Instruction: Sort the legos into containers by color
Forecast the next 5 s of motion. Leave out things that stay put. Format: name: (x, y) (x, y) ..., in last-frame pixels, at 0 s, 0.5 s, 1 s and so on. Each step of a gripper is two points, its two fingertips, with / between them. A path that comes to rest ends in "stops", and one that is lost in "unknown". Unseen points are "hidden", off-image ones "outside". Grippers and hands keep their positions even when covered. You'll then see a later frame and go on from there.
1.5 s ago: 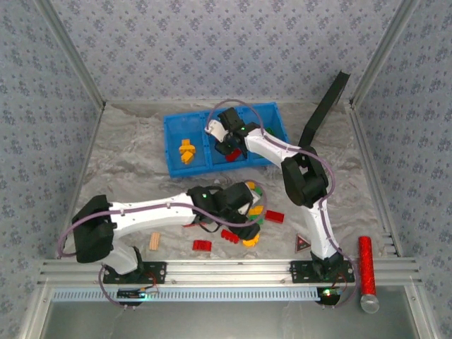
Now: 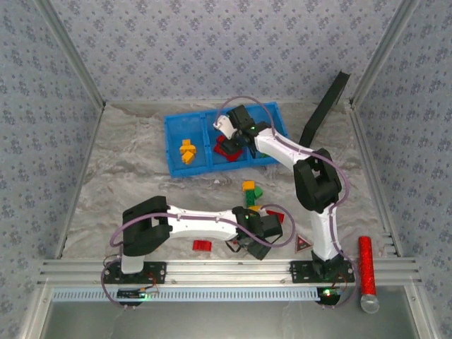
robot's left gripper: (243, 236)/(261, 250) (245, 238)/(256, 247) (238, 231)/(248, 237) (205, 166)/(216, 169) (184, 150)/(194, 151) (189, 148)/(199, 148) (189, 149)/(199, 149) (187, 149)/(201, 150) (186, 150)/(201, 150) (186, 149)/(201, 149) (185, 146)/(200, 146)
robot's right gripper: (227, 146)/(236, 135) (231, 143)/(241, 133) (246, 140)/(261, 130) (262, 166)/(279, 161) (259, 188)/(274, 185) (255, 195)/(270, 193) (255, 195)/(267, 194) (257, 194)/(264, 193) stops

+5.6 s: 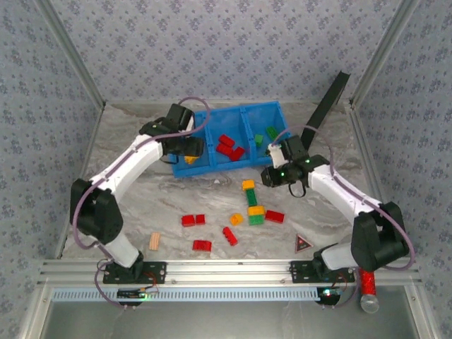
robot's left gripper: (181, 148)/(198, 149) (191, 177)/(210, 179) (210, 182)/(230, 183) (227, 180)/(247, 181) (233, 182)/(253, 182) (236, 184)/(255, 184) (237, 185)/(253, 185) (238, 184)/(249, 184) (228, 176)/(238, 176) (196, 142)/(207, 140) (180, 138)/(190, 135)
robot's right gripper: (264, 179)/(269, 178) (269, 136)/(274, 135) (263, 136)/(268, 136) (262, 141)/(268, 140) (260, 143)/(271, 142) (263, 139)/(274, 138) (270, 157)/(282, 156) (284, 186)/(299, 186) (263, 212)/(276, 211) (245, 230)/(259, 226) (233, 229)/(248, 224)

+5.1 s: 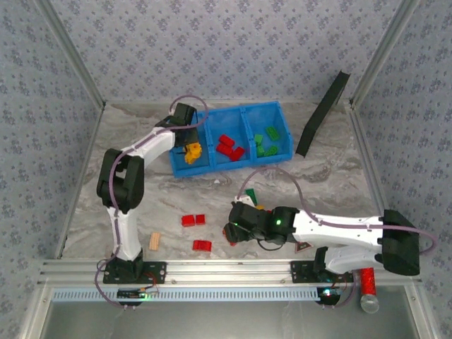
long red lego: (230, 236) (230, 236) (230, 236) hidden hidden (234, 162) hidden hidden hidden hidden (232, 132)
robot's left gripper: (183, 139)/(192, 136) (182, 137)/(194, 134) (179, 130)/(195, 126) (178, 119)/(195, 115) (165, 122)/(184, 118) (154, 154)/(177, 154) (178, 185)/(199, 193) (204, 205)/(223, 214) (212, 215)/(231, 227) (226, 211)/(240, 229) (231, 215)/(243, 231)
robot's right gripper: (229, 230)/(245, 226) (224, 234)/(240, 228) (221, 237)/(236, 231) (223, 241)/(237, 234) (228, 238)/(234, 236) (235, 167)/(241, 165) (222, 135)/(227, 132) (226, 133)/(231, 130) (227, 135)/(235, 131) (223, 135)/(233, 129) (228, 122)/(240, 115)

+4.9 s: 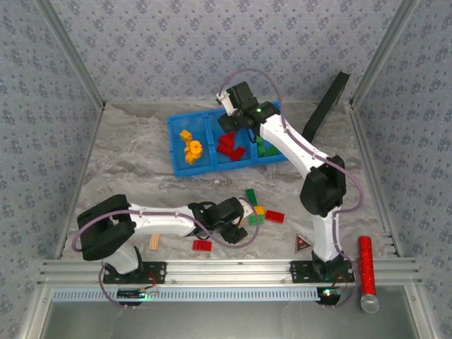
small yellow lego: (239, 221) hidden (239, 218) (215, 171) (198, 151) hidden hidden (194, 141) stops
small red lego: hidden hidden hidden (200, 219) (200, 219) (200, 219) (200, 219) (200, 219) (200, 219) (200, 219) (220, 179)
robot's left gripper: (231, 215)/(243, 231) (234, 217)/(241, 227) (234, 217)/(239, 222) (214, 178)/(221, 182) (188, 146)/(196, 147) (191, 142)/(198, 142) (190, 142)/(200, 142) (185, 133)/(202, 133) (177, 121)/(196, 121) (167, 128)/(187, 128) (155, 134)/(177, 135)
robot's right gripper: (225, 123)/(236, 115) (237, 117)/(249, 110) (246, 118)/(259, 111) (267, 140)/(281, 135) (245, 190)/(257, 178) (230, 226)/(235, 207) (216, 229)/(218, 210) (203, 227)/(203, 208) (202, 227)/(201, 212) (201, 225)/(201, 217) (217, 189)/(220, 182)

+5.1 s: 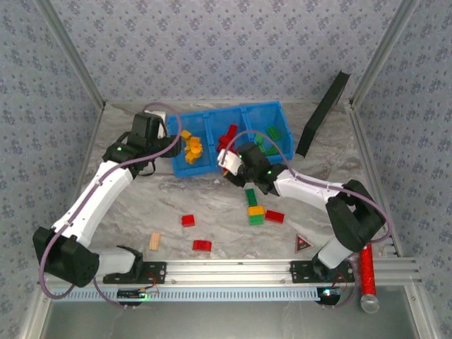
small red lego: (225, 169) hidden hidden hidden (222, 139) (222, 139) (222, 139) (222, 139) (222, 139) hidden hidden
robot's left gripper: (153, 140)/(175, 141) (148, 156)/(170, 156) (158, 190)/(179, 189) (172, 214)/(193, 213) (174, 222)/(195, 220) (178, 224)/(196, 223) (182, 225)/(194, 224) (190, 213)/(200, 214) (212, 161)/(223, 163) (223, 137)/(233, 139) (227, 139)/(236, 140)
robot's right gripper: (226, 173)/(230, 166) (224, 142)/(228, 137) (221, 140)/(226, 135) (221, 140)/(229, 131) (222, 145)/(236, 130) (234, 140)/(256, 123) (270, 148)/(297, 138) (281, 168)/(307, 165) (281, 192)/(305, 194) (279, 200)/(303, 203) (275, 197)/(299, 198)

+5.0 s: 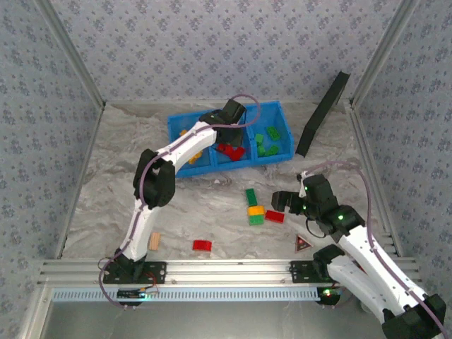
long green lego: (251, 197) (251, 197) hidden hidden hidden hidden hidden hidden hidden (262, 142) (262, 141)
robot's left gripper: (227, 138)/(237, 140) (225, 144)/(237, 146) (221, 138)/(236, 141) (218, 130)/(233, 132) (197, 140)/(214, 142) (176, 171)/(193, 174) (178, 184)/(194, 188) (200, 199)/(214, 208) (220, 202)/(232, 214) (228, 203)/(239, 217) (234, 206)/(244, 220)
robot's right gripper: (275, 197)/(299, 199) (268, 192)/(291, 190) (253, 193)/(273, 188) (242, 199)/(258, 192) (247, 198)/(254, 195) (250, 175)/(256, 173) (266, 136)/(273, 134) (261, 132)/(267, 130) (260, 133)/(266, 131) (258, 135)/(269, 131) (260, 127)/(275, 123)

